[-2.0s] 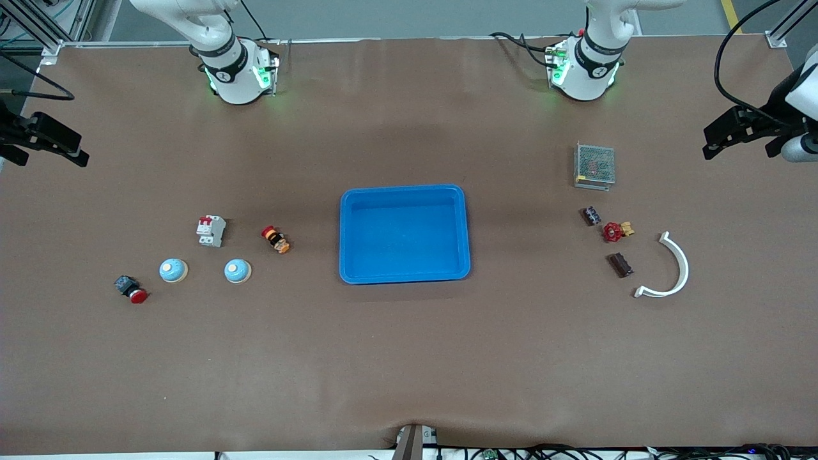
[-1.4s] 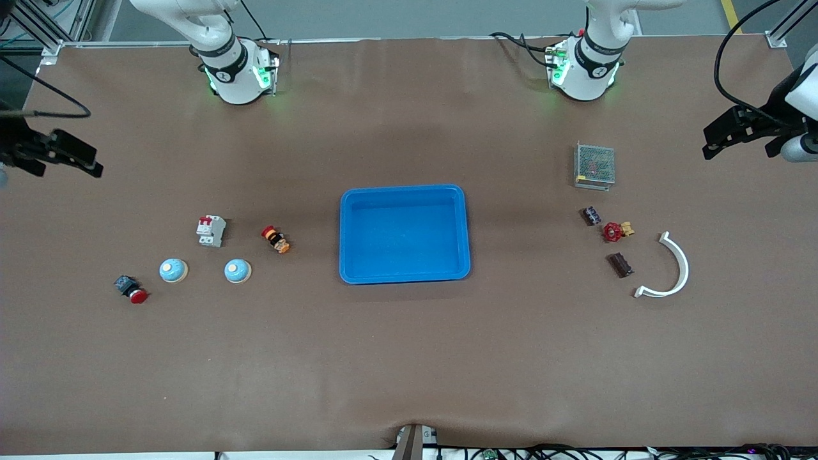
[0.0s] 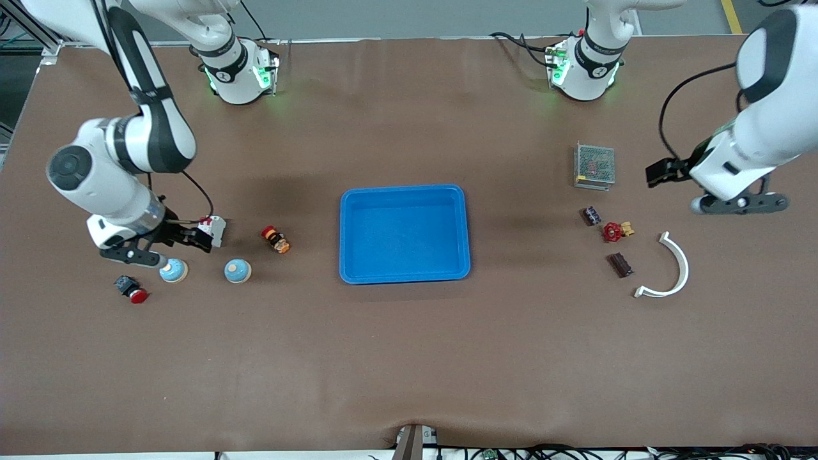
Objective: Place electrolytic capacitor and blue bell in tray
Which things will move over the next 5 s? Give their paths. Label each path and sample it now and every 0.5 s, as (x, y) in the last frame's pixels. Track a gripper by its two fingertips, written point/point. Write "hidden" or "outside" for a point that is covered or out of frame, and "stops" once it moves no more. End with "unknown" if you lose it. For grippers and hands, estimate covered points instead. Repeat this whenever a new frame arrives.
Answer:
blue bell: (238, 271) (238, 271) (238, 271) (239, 271) (271, 261) (322, 244) (350, 231) (365, 222) stops
black electrolytic capacitor: (591, 216) (591, 216) (591, 216) (591, 216) (591, 218) (591, 220) (577, 221) (556, 222) (517, 218) (475, 219) (452, 225)
robot's left gripper: (651, 184)/(697, 182) (594, 205)/(630, 201) (585, 209)/(616, 202) (581, 217)/(605, 207) (582, 216)/(600, 208) (586, 218)/(596, 214) (589, 223)/(600, 219) (566, 223)/(577, 217) (521, 218)/(532, 212) (478, 216)/(488, 208) (453, 221)/(461, 212)
robot's right gripper: (173, 243)/(207, 249) (208, 259)/(239, 265) (216, 265)/(247, 272) (227, 271)/(247, 276) (243, 263)/(263, 271) (311, 240)/(328, 255) (360, 209)/(375, 224) (366, 206)/(380, 221) (365, 209)/(379, 223) (361, 211)/(376, 227) (347, 208)/(371, 229)

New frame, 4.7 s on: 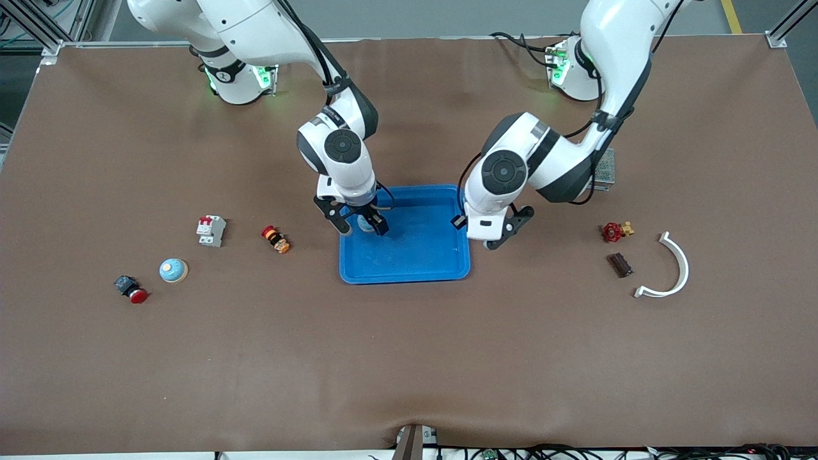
blue bell: (173, 270) (173, 270) (173, 270) (173, 270) (173, 270) (173, 270) (173, 270) (173, 270) (170, 270) (202, 256) (285, 250)
black electrolytic capacitor: (460, 221) (445, 227) (437, 230) (434, 231) (432, 231) hidden (440, 224) stops
robot's left gripper: (464, 218)/(474, 210) (446, 221)/(453, 211) (437, 224)/(442, 214) (433, 226)/(438, 214) (425, 244)/(437, 214) (446, 262)/(460, 230) (489, 279)/(505, 246) (542, 287)/(563, 256) (583, 290)/(605, 261) (595, 290)/(618, 262) (604, 295)/(626, 269)
robot's right gripper: (359, 209)/(379, 231) (312, 215)/(342, 234) (207, 244)/(244, 251) (158, 261)/(196, 262) (139, 267)/(176, 265) (147, 276)/(182, 274) (146, 276)/(181, 274) (150, 274)/(184, 272) (159, 273)/(182, 272) (191, 254)/(212, 261) (277, 244)/(294, 260)

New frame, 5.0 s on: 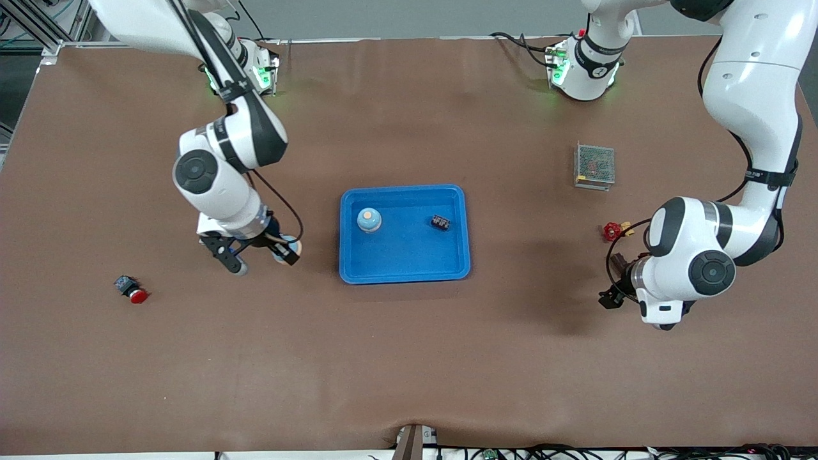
blue bell: (286, 250) (338, 248) (357, 253) (364, 252) stops
dark brown electrolytic capacitor: (620, 264) (620, 264) (620, 264) (620, 265) (621, 270) (609, 274) (574, 272) (523, 266) (469, 259) (446, 257) (441, 256)
robot's left gripper: (604, 295)/(627, 269) (613, 287)/(638, 264) (606, 275)/(628, 255) (610, 271)/(623, 259) (617, 271)/(625, 264) (607, 276)/(616, 268) (568, 277)/(576, 269) (515, 268)/(522, 259) (460, 263)/(465, 253) (445, 262)/(449, 253) (438, 259)/(441, 249)
robot's right gripper: (278, 244)/(294, 260) (329, 240)/(343, 258) (350, 243)/(362, 262) (359, 242)/(371, 260) (360, 242)/(372, 260) (357, 243)/(375, 270) (320, 251)/(344, 277) (253, 268)/(285, 287) (191, 276)/(229, 287) (126, 262)/(169, 266) (79, 209)/(128, 214)

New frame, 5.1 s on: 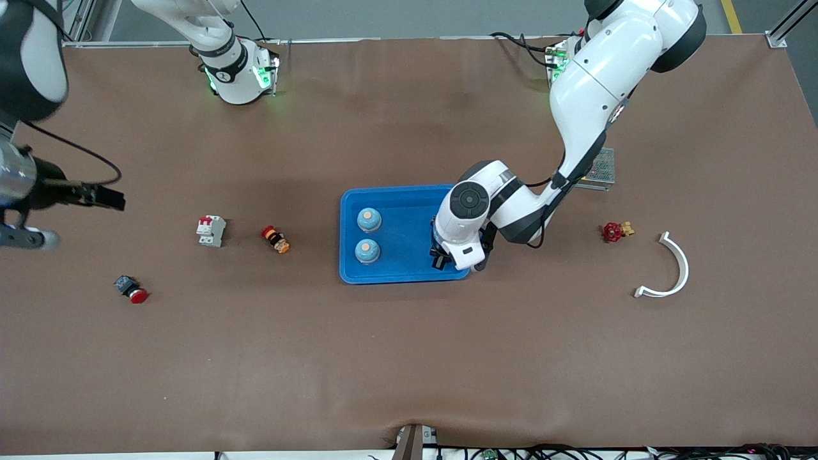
robot's left gripper: (438, 258)/(441, 249) (435, 273)/(445, 245) (448, 283)/(462, 252) (482, 281)/(503, 251) (511, 279)/(537, 250) (540, 274)/(571, 246) (591, 247)/(632, 226) (645, 201)/(695, 188) (674, 165)/(729, 159) (678, 142)/(732, 140) (678, 136)/(731, 134)
robot's right gripper: (71, 199)/(122, 205) (19, 137)/(78, 146) outside/(43, 148) outside/(34, 173) outside/(33, 179) outside/(41, 181) outside/(41, 178) (8, 167)/(57, 176) (22, 168)/(73, 169) stops

